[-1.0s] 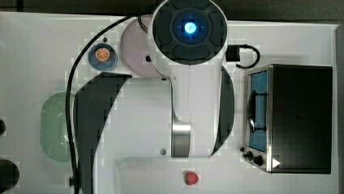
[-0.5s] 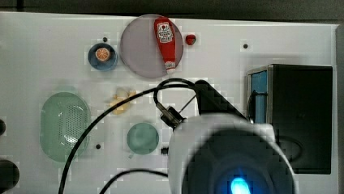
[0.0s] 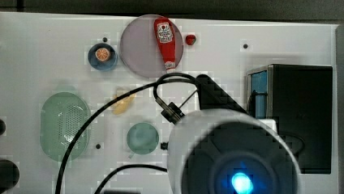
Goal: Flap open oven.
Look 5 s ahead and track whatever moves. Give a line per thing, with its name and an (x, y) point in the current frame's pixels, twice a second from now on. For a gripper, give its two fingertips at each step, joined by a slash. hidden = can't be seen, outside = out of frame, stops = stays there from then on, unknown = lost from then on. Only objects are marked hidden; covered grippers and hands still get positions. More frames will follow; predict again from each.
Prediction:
blue oven door with black handle: (258, 111) (258, 111) (258, 111) (258, 111) (258, 111) (258, 111) (258, 111) (258, 111) (252, 111) (241, 110) (232, 110)
gripper: (203, 143)/(182, 122) (199, 141)/(190, 132) (221, 125)/(211, 119) (250, 121)/(241, 118) (275, 119)/(265, 116) (268, 118)/(259, 116) (269, 115)/(260, 114) (266, 113)/(256, 113) (255, 112)/(246, 112) (238, 109)/(229, 110) (213, 112)/(207, 114)

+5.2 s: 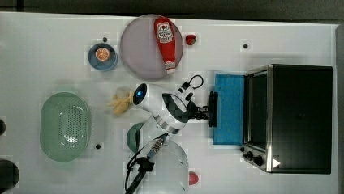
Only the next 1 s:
gripper: (209, 116)/(203, 117) (202, 114)/(196, 113) (180, 95)/(173, 90)

